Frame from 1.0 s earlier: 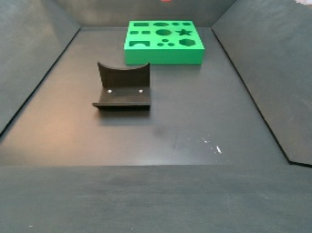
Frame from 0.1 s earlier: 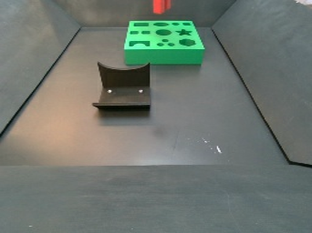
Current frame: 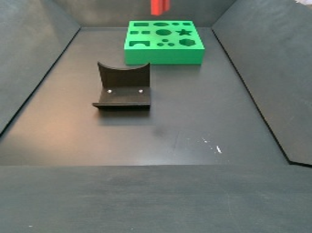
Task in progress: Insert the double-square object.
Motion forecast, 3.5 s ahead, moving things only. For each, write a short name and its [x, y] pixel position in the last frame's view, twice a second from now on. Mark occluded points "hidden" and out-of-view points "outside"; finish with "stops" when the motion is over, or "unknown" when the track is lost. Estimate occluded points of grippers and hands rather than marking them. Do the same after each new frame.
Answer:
red double-square peg: [160, 7] [151, 10] [144, 12] [142, 12] [140, 13] [138, 14] [140, 14] [142, 16]

